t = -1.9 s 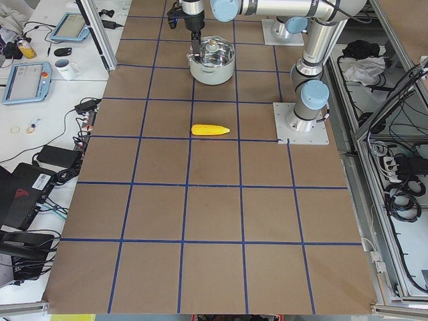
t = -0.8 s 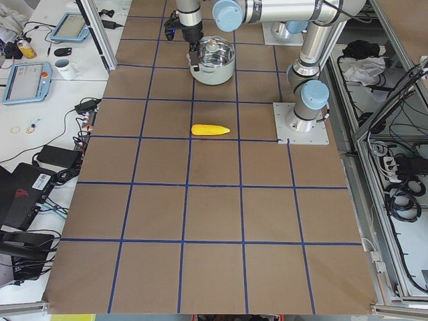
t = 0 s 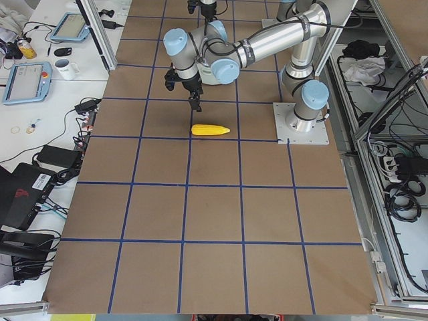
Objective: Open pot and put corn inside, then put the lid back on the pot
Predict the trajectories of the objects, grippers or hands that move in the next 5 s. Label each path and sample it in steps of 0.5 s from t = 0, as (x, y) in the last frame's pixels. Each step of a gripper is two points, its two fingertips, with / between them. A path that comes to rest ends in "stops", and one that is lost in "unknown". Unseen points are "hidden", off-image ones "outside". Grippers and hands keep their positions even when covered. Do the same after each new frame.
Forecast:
yellow corn cob: (210, 130) (210, 130) (210, 129) (209, 128) (209, 127) (207, 111) (205, 87) (206, 66) (212, 47) (214, 46) (214, 51)
robot's left gripper: (200, 112)/(202, 96) (203, 124)/(204, 108) (203, 132)/(204, 117) (204, 136)/(205, 121) (204, 133)/(204, 125) (203, 123)/(204, 115) (200, 98)/(201, 93) (200, 64)/(200, 59) (207, 49)/(207, 44) (208, 48)/(209, 43) (208, 52)/(209, 47)
robot's right gripper: (208, 41)/(210, 31) (211, 48)/(213, 38) (211, 49)/(213, 39) (212, 49)/(213, 42) (212, 48)/(213, 43) (209, 39)/(210, 33) (207, 8)/(208, 3) outside stops

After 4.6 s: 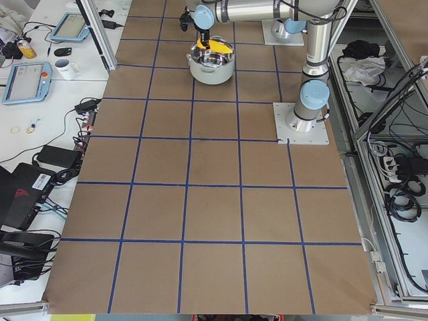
yellow corn cob: (215, 46) (214, 52) (212, 59) stops
glass pot lid: hidden hidden hidden hidden hidden (209, 39) (211, 44) (214, 50) stops
robot's left gripper: (209, 49)/(209, 44) (208, 53)/(208, 48) (205, 58)/(207, 47) (193, 58)/(195, 46) (179, 62)/(179, 50) (181, 51)/(181, 38) (187, 49)/(187, 36) (190, 49)/(190, 36) (190, 50)/(190, 38) (191, 52)/(191, 39) (192, 53)/(192, 41)
robot's right gripper: outside outside outside outside (211, 11)/(212, 6) (209, 35)/(210, 30) (212, 45)/(213, 39) (214, 48)/(215, 42) stops

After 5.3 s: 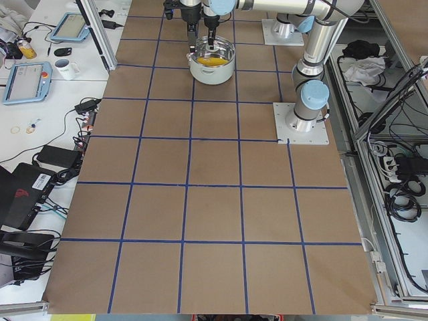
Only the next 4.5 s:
robot's left gripper: (193, 52)/(193, 40) (198, 51)/(198, 38) (201, 53)/(201, 40) stops
robot's right gripper: (212, 49)/(213, 43) (211, 50)/(213, 44) (211, 48)/(213, 38) (209, 19)/(211, 9) outside stops

